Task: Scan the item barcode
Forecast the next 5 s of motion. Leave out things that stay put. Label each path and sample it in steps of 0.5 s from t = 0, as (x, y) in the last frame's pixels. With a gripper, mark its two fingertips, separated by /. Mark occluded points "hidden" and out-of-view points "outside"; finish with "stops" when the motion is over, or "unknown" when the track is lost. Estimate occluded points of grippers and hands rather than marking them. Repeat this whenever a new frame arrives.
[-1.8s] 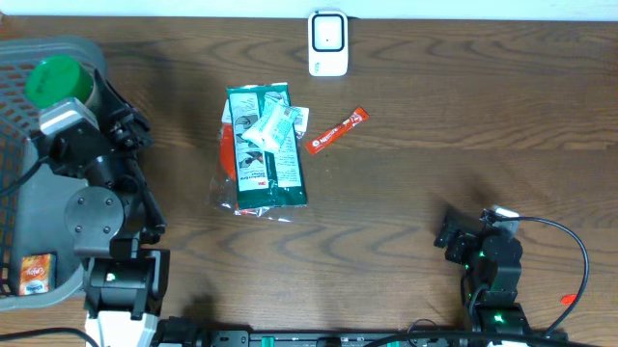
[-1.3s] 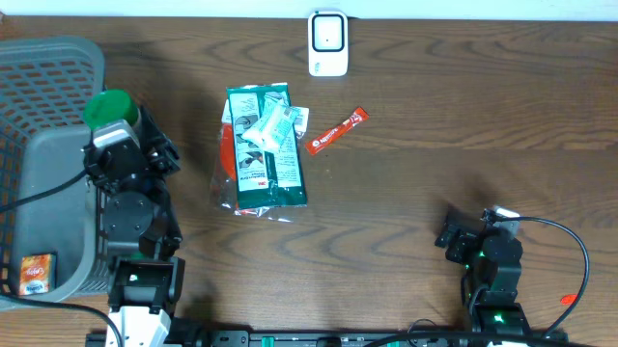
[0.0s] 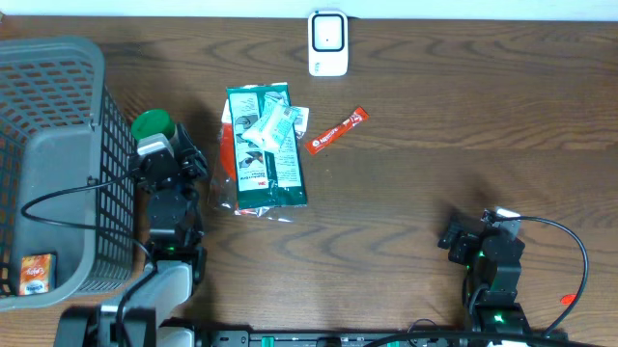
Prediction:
white jar with green lid: (158, 132) (170, 137) (181, 140) (186, 137) (186, 136) (186, 136) (186, 135) (189, 138) (192, 143) hidden hidden
robot's left gripper: (145, 137)/(177, 126) (158, 145)/(188, 135) (168, 144)/(196, 135) (173, 143)/(201, 135) (174, 143)/(201, 134) (174, 143)/(201, 134) (173, 139)/(200, 130) (172, 139)/(200, 129) (169, 139)/(203, 127) (165, 125)/(201, 113) (163, 110)/(204, 100)

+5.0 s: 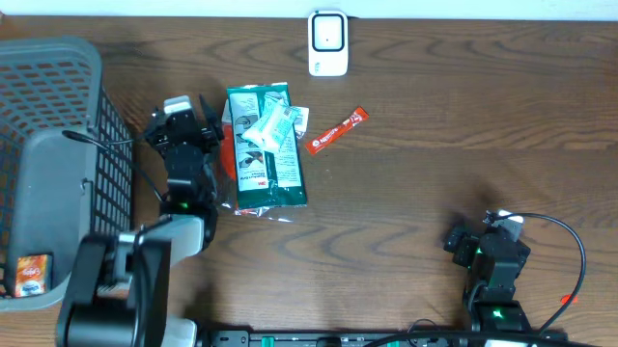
robot's left gripper: (161, 109)/(202, 100) (188, 95)/(231, 87) (154, 61)/(210, 54) (92, 28)/(168, 21) (81, 53)/(145, 53) outside/(66, 112) outside outside outside outside outside/(17, 88)

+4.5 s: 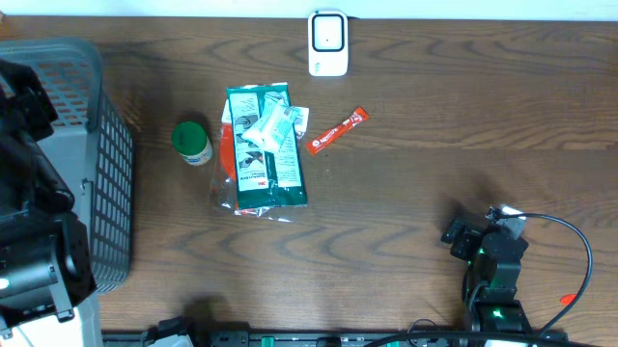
robot's left gripper: outside outside/(17, 88) outside/(31, 133) outside/(22, 187) outside/(33, 204) outside/(52, 201) (0, 229)/(64, 219) outside/(62, 228) outside/(64, 246) (12, 276)/(70, 240) (35, 232)/(95, 213)

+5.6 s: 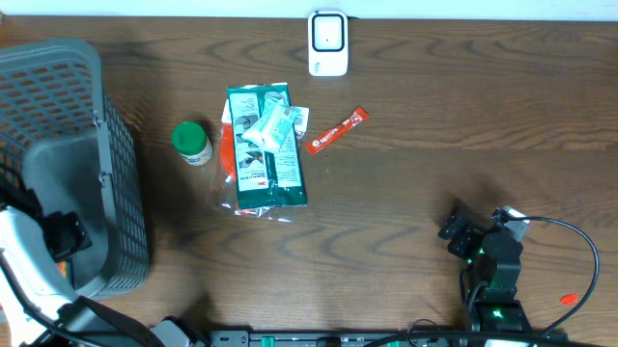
robot's left gripper: (21, 273)/(77, 248) (21, 284)/(77, 258) (10, 272)/(60, 254) (12, 277)/(60, 260) (32, 279)/(72, 265) (32, 280)/(73, 266) (26, 291)/(64, 275) (32, 282)/(68, 266) (42, 283)/(71, 270) (45, 281)/(67, 272) (52, 267)/(71, 259)

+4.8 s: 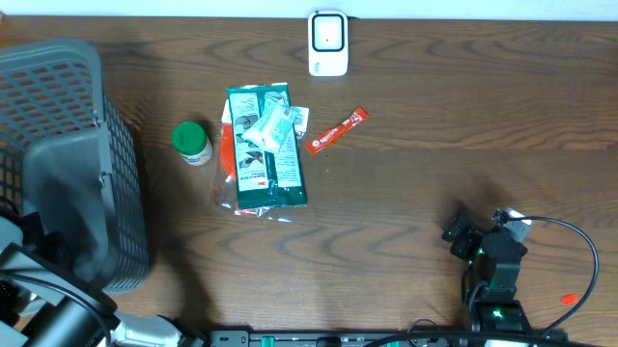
small orange tissue pack: hidden (64, 254) (61, 248) hidden hidden (85, 75) (121, 100) (181, 142) (219, 172) (222, 180) (220, 174)
robot's left gripper: (47, 278)/(66, 270) (58, 248)/(75, 243) (41, 231)/(58, 225) outside/(7, 170) outside/(10, 126) (47, 87)/(72, 81) (145, 78)/(167, 79) (206, 122)/(222, 123) (217, 167)/(231, 168) (218, 173)/(232, 174) (214, 161)/(228, 163)

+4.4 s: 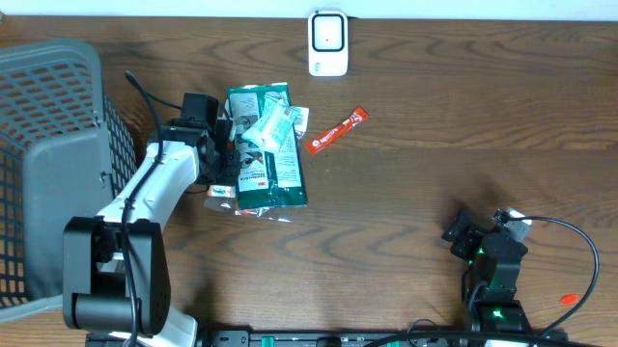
gray plastic basket: (61, 175) (61, 175) (61, 175) (61, 175) (61, 175) (61, 175) (61, 175) (59, 176) (47, 179) (36, 182) (27, 184)
robot's left gripper: (219, 174)/(233, 175) (215, 161)/(228, 163) (208, 164)/(231, 166) (204, 173)/(233, 173) (198, 161)/(222, 159) (181, 196)/(202, 192) (155, 215)/(176, 210) (137, 225)/(158, 218) (109, 236)/(129, 225) (143, 177)/(165, 165) (140, 141)/(184, 121)

